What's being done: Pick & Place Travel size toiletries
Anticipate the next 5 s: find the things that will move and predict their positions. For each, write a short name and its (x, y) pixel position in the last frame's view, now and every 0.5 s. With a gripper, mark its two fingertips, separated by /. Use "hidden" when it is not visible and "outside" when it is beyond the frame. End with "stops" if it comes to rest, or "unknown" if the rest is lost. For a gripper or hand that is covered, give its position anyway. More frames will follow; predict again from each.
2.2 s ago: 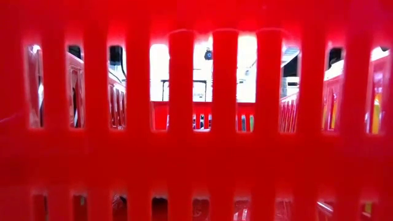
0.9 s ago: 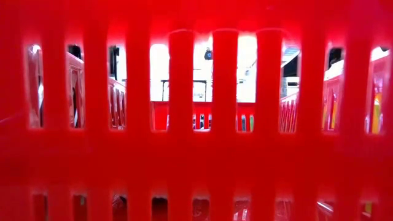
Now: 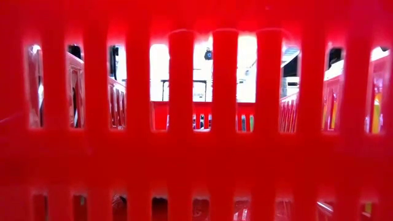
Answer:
dark teal toiletry tube: hidden hidden hidden hidden (123, 69) (155, 71) (169, 66) (171, 66) (174, 66) (176, 65) (179, 65)
left gripper: (83, 117)/(101, 117) (85, 117)/(99, 117) (86, 116)/(98, 116) (90, 109)/(101, 108) (119, 77)/(127, 69) (156, 79)/(160, 69) (169, 78)/(173, 69) (171, 79)/(175, 70) stops
right gripper: (301, 101)/(319, 101) (301, 101)/(319, 101) (301, 101)/(319, 101) (301, 101)/(319, 101) (300, 95)/(319, 95) (294, 67)/(311, 67) (263, 61)/(281, 64) (232, 54)/(246, 64) (217, 54)/(232, 65) (207, 57)/(226, 66) (197, 59)/(220, 67)

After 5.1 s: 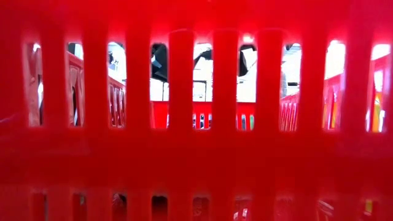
dark teal toiletry tube: (179, 64) (180, 64) (181, 64) (181, 64) (181, 64) (181, 64) (181, 63) (181, 63) (183, 59) (178, 54) (253, 41)
left gripper: (173, 81)/(178, 70) (173, 81)/(178, 70) (173, 81)/(178, 70) (173, 81)/(178, 70) (173, 81)/(178, 70) (173, 81)/(178, 68) (173, 80)/(177, 62) (173, 80)/(176, 56) (157, 72)/(163, 68) (146, 76)/(154, 72) (135, 77)/(142, 71)
right gripper: (194, 60)/(218, 68) (195, 50)/(202, 61) (195, 53)/(199, 60) (193, 55)/(196, 59) (193, 55)/(196, 59) (193, 55)/(196, 59) (193, 55)/(196, 58) (193, 54)/(196, 58) (194, 51)/(198, 55) (187, 42)/(193, 47) (249, 36)/(258, 38)

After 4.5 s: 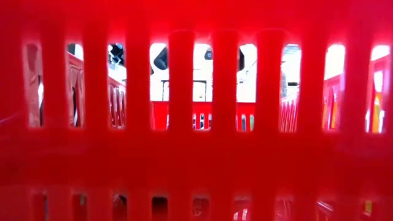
dark teal toiletry tube: (178, 54) (253, 41) (257, 63) (261, 86) (285, 137) (325, 209) stops
left gripper: (146, 76)/(154, 72) (135, 77)/(142, 71) (135, 77)/(142, 71) (135, 77)/(142, 71) (136, 77)/(143, 71) (136, 77)/(144, 71) (138, 76)/(145, 70) (140, 75)/(147, 69) (148, 71)/(156, 64) (157, 68)/(165, 60) (159, 65)/(167, 59)
right gripper: (187, 42)/(193, 47) (249, 36)/(258, 38) (255, 56)/(266, 59) (261, 77)/(273, 80) (264, 73)/(279, 78) (267, 52)/(286, 58) (244, 52)/(261, 51) (221, 52)/(237, 44) (224, 37)/(240, 36) (230, 35)/(248, 35) (234, 38)/(252, 40)

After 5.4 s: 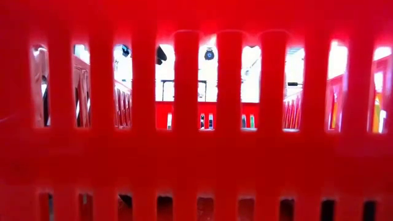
left gripper: (160, 64)/(167, 58) (160, 64)/(167, 58) (140, 68)/(150, 63) (103, 75)/(117, 71) (66, 93)/(84, 92) (51, 109)/(71, 109) (47, 117)/(68, 117) (47, 120)/(66, 120) (48, 120)/(63, 120) (49, 118)/(61, 118) (50, 109)/(63, 109)

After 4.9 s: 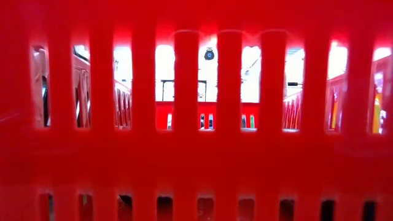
left gripper: (49, 114)/(61, 114) (55, 89)/(68, 89) (89, 74)/(100, 72) (122, 58)/(132, 55) (150, 53)/(159, 49) (162, 52)/(171, 48) (167, 49)/(176, 45) (174, 48)/(183, 44) (179, 49)/(188, 43) (183, 50)/(190, 44) (183, 50)/(190, 44)
right gripper: (236, 42)/(252, 46) (236, 42)/(252, 47) (236, 44)/(251, 49) (235, 45)/(250, 51) (233, 45)/(249, 50) (227, 42)/(243, 47) (218, 38)/(233, 43) (207, 42)/(223, 50) (200, 45)/(216, 54) stops

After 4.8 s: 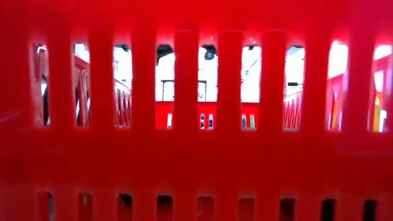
left gripper: (183, 50)/(190, 44) (183, 50)/(190, 44) (183, 50)/(190, 44) (183, 50)/(190, 44) (183, 52)/(190, 42) (178, 53)/(185, 41) (176, 53)/(183, 41) (175, 54)/(181, 41) stops
right gripper: (200, 45)/(216, 54) (199, 46)/(214, 56) (198, 47)/(210, 54) (198, 47)/(206, 50) (198, 47)/(206, 50) (208, 45)/(215, 49) (225, 65)/(234, 69) (243, 85)/(254, 88) (261, 104)/(273, 107) (253, 105)/(273, 108) (246, 105)/(273, 109)

